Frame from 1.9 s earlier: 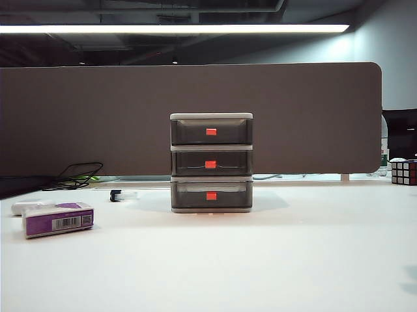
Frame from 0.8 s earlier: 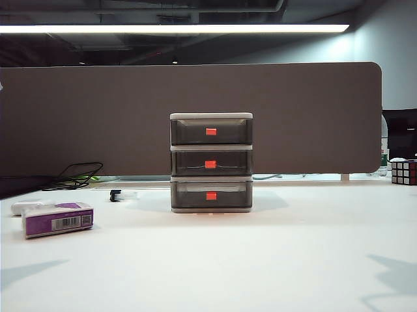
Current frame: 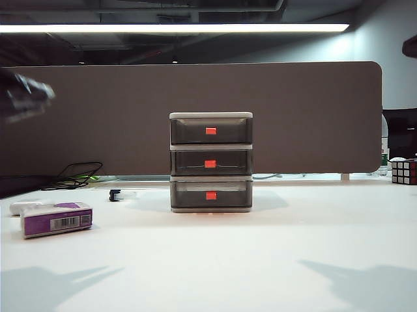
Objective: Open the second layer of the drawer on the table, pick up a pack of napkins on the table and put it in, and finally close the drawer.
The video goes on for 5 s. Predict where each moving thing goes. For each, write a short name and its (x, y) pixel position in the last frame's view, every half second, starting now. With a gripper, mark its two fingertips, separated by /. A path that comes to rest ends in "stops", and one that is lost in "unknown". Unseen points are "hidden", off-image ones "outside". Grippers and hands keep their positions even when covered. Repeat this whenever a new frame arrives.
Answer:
robot's left gripper: (37, 100)/(40, 95) (90, 113)/(96, 110) (176, 141)/(190, 137) (202, 131)/(216, 128) (202, 159)/(221, 158) (199, 169)/(222, 169) (209, 159)/(231, 157) (199, 162)/(221, 161) (200, 167)/(222, 166) (201, 163)/(223, 162) (210, 160)/(214, 159)
robot's right gripper: (411, 46)/(411, 46) (380, 60)/(380, 60) (327, 69)/(327, 69) (288, 80)/(288, 80) (263, 101)/(263, 101) (255, 116)/(255, 116) stops

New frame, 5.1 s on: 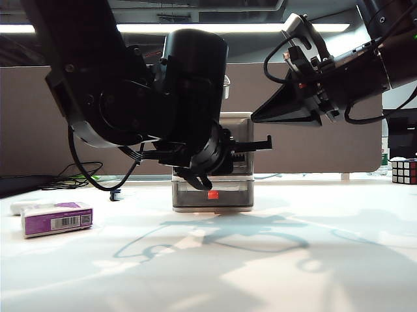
robot's left gripper: (212, 160)/(212, 160) (213, 160)/(214, 160) (213, 162)/(214, 162) (213, 164)/(213, 164) (209, 170)/(210, 170) (211, 169)/(232, 166) (202, 169)/(222, 167) (208, 167)/(221, 165) (216, 166)/(217, 166) (224, 168)/(225, 168) (197, 171)/(198, 171)
robot's right gripper: (253, 117)/(253, 117) (251, 117)/(251, 117) (229, 124)/(229, 124) (230, 130)/(230, 130) (229, 127)/(229, 127) (229, 127)/(229, 127) (229, 127)/(229, 127) (229, 127)/(229, 127) (229, 127)/(229, 127) (230, 126)/(230, 126) (226, 125)/(226, 125)

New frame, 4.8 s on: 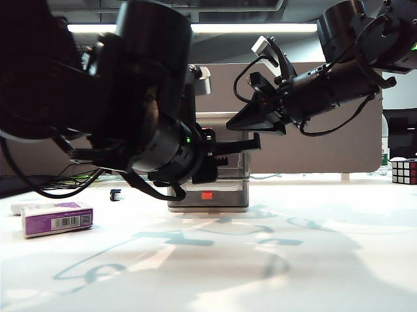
robot's left gripper: (202, 169)/(203, 169) (206, 175)/(207, 175) (177, 175)/(205, 172) (86, 157)/(140, 162) (32, 160)/(65, 157) outside/(28, 175) (21, 179)/(54, 175) (43, 191)/(68, 190) (36, 210)/(55, 216) (50, 220)/(70, 234) (52, 221)/(65, 230)
robot's right gripper: (229, 126)/(229, 126) (223, 125)/(223, 125) (223, 127)/(223, 127) (222, 127)/(222, 127) (222, 133)/(222, 133) (221, 133)/(221, 133) (221, 135)/(221, 135) (222, 140)/(222, 140) stops

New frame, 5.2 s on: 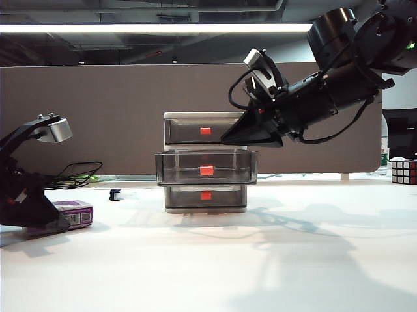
purple and white napkin pack: (59, 218) (121, 128) (169, 106) (200, 125) (201, 158) (201, 165) (201, 165) (201, 165) (199, 163) (201, 161) (201, 161)
robot's left gripper: (53, 220)/(65, 229) (111, 137)/(123, 143) (158, 89)/(171, 93) (196, 124)/(209, 128) (190, 138)/(211, 146) (189, 124)/(207, 130) (159, 97)/(174, 96) (178, 161)/(180, 160) (192, 166)/(194, 166) (193, 171)/(193, 171) (187, 165)/(188, 165)
robot's right gripper: (222, 140)/(222, 140) (222, 140)/(222, 140) (222, 140)/(222, 140) (237, 145)/(237, 145) (247, 125)/(247, 125) (248, 127)/(248, 127) (245, 72)/(245, 72) (220, 88)/(220, 88) (216, 108)/(216, 108) stops

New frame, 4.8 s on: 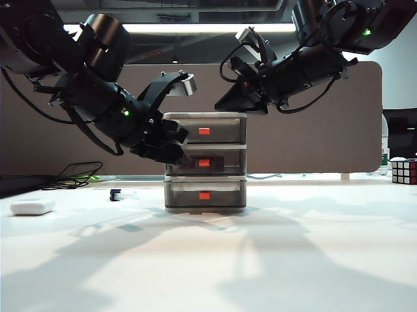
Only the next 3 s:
robot's left gripper: (187, 162)/(187, 162) (143, 107)/(143, 107) (3, 59)/(3, 58) outside outside outside outside
robot's right gripper: (216, 110)/(216, 110) (231, 67)/(231, 67) (337, 57)/(337, 57) (398, 113)/(398, 113) outside outside outside

